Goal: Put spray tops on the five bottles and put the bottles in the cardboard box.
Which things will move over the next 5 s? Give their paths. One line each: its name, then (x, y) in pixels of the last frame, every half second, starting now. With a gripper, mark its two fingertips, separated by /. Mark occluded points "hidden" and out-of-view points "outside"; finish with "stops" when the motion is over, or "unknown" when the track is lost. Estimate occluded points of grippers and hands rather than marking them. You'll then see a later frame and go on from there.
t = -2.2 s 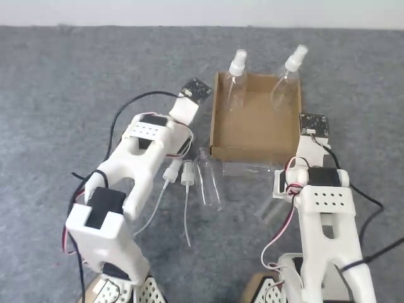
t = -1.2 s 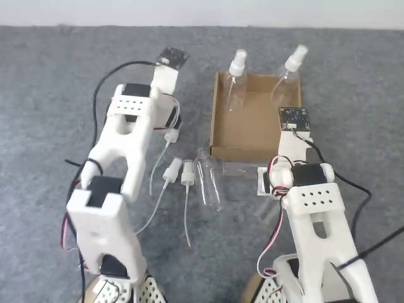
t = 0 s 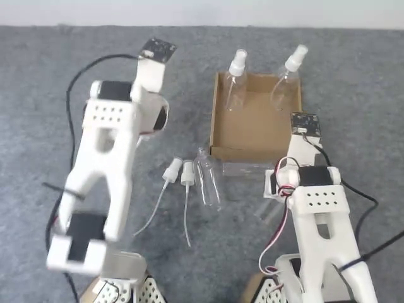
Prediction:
white spray top with tube: (143, 139) hidden hidden hidden hidden (146, 180) (146, 182) hidden hidden hidden hidden
clear plastic bottle: (279, 199) (282, 199) (285, 199) hidden hidden hidden hidden hidden hidden (366, 224) (368, 221)
left gripper: (145, 120)/(156, 123) (143, 136)/(156, 140) (141, 153)/(155, 156) (141, 159)/(157, 163) (142, 159)/(159, 164) (147, 161)/(161, 166) (149, 162)/(160, 167) (142, 153)/(153, 157) (141, 162)/(153, 166) (145, 173)/(156, 176) (145, 173)/(157, 177)
right gripper: (275, 189)/(297, 193) (276, 191)/(298, 197) (278, 192)/(299, 202) (299, 203)/(318, 206) (332, 220)/(350, 211) (338, 225)/(356, 213) (338, 226)/(357, 214) (344, 226)/(362, 215) (349, 221)/(369, 213) (350, 214)/(372, 208) (349, 213)/(376, 206)

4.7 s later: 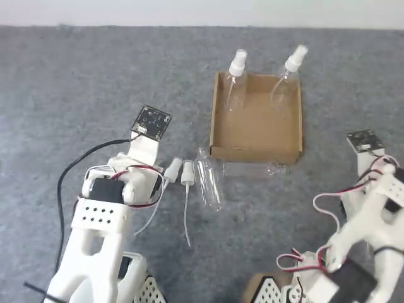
white spray top with tube: hidden hidden hidden hidden (104, 137) (86, 128) (106, 101) (140, 106) (157, 124) (163, 139) (177, 131)
clear plastic bottle: (366, 224) (370, 220) (370, 220) (365, 207) hidden hidden (183, 184) (183, 184) (187, 179) (191, 175) (196, 163)
left gripper: (145, 173)/(157, 177) (145, 173)/(157, 177) (145, 173)/(157, 177) (135, 149)/(150, 152) (97, 111)/(120, 112) (67, 96)/(91, 94) (84, 73)/(108, 66) (127, 80)/(147, 77) (147, 100)/(165, 100) (155, 115)/(170, 117) (153, 107)/(177, 110)
right gripper: (349, 212)/(372, 206) (350, 213)/(379, 206) (348, 215)/(377, 207) (326, 186)/(352, 177) (228, 173)/(252, 158) (159, 181)/(181, 157) (155, 185)/(177, 157) (154, 187)/(174, 158) (160, 181)/(181, 153) (167, 181)/(179, 150) (169, 161)/(193, 134)

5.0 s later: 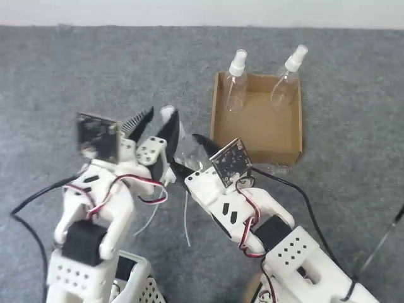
white spray top with tube: (177, 131) (181, 138) (183, 142) (197, 129) (205, 87) (181, 98) (201, 104) (233, 84) (230, 88) (230, 91) (229, 95)
clear plastic bottle: (196, 163) (195, 164) (196, 165) (208, 153) (216, 117) (195, 127) (209, 131) (236, 110) (232, 112) (232, 114) (231, 117)
left gripper: (153, 107)/(177, 110) (145, 93)/(169, 95) (140, 97)/(163, 99) (120, 116)/(146, 115) (164, 140)/(194, 154) (170, 141)/(203, 168) (170, 140)/(199, 163) (166, 141)/(175, 146) (161, 140)/(165, 141) stops
right gripper: (169, 161)/(193, 134) (168, 156)/(194, 137) (168, 156)/(194, 138) (182, 142)/(212, 126) (188, 105)/(221, 90) (168, 119)/(203, 105) (184, 120)/(218, 107) (215, 94)/(248, 90) (214, 94)/(244, 91) (214, 98)/(244, 94) (214, 101)/(243, 98)

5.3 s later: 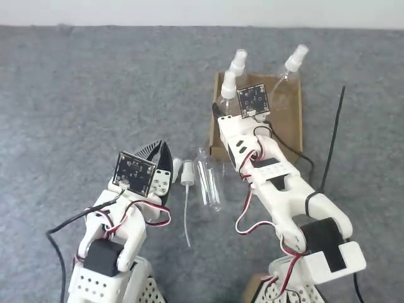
white spray top with tube: (229, 97) (230, 99) (233, 101) (238, 101) (243, 101) stops
clear plastic bottle: (231, 118) (232, 120) (233, 120) (237, 119) (242, 118) stops
right gripper: (214, 104)/(243, 100) (214, 105)/(244, 102) (218, 105)/(252, 102) (220, 105)/(257, 102) (222, 105)/(262, 101) (223, 104)/(263, 100) (229, 88)/(272, 81) (240, 129)/(280, 122) (233, 161)/(268, 158) (228, 165)/(256, 172) (242, 166)/(266, 180)

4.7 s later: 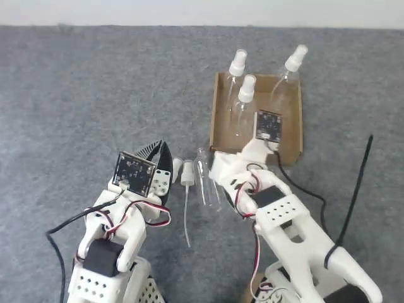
clear plastic bottle: hidden (275, 200) (276, 200) (279, 201) (283, 202) (287, 205) (289, 206) (290, 207) (290, 216) (292, 220) (292, 220)
right gripper: (229, 163)/(254, 175) (252, 168)/(274, 182) (261, 162)/(280, 179) (261, 174)/(280, 191) (260, 187)/(279, 202) (290, 189)/(308, 205) (281, 185)/(298, 202) (282, 189)/(298, 208) (299, 189)/(315, 208) (335, 181)/(351, 198) (292, 193)/(312, 207)

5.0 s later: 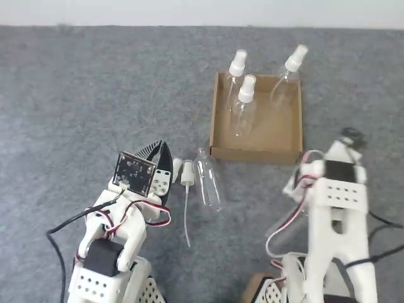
white spray top with tube: (163, 189) (163, 189) (163, 189) (163, 189) (163, 189) (163, 189) (163, 189) (158, 187) (153, 184) (153, 178) (151, 183)
clear plastic bottle: (292, 220) (292, 220) (299, 219) hidden hidden hidden hidden hidden hidden hidden (370, 202)
left gripper: (161, 140)/(165, 141) (161, 140)/(165, 141) (161, 140)/(165, 141) (161, 140)/(165, 141) (145, 129)/(151, 129) (153, 151)/(168, 156) (156, 155)/(172, 160) (158, 160)/(172, 165) (159, 163)/(170, 168) (157, 156)/(168, 160) (156, 160)/(167, 164)
right gripper: (292, 193)/(312, 207) (278, 204)/(300, 219) (288, 210)/(306, 224) (335, 203)/(355, 207) (336, 206)/(359, 202) (338, 212)/(359, 207) (335, 215)/(356, 210) (333, 217)/(355, 211) (333, 217)/(354, 212) (342, 217)/(363, 213) (357, 202)/(379, 197)

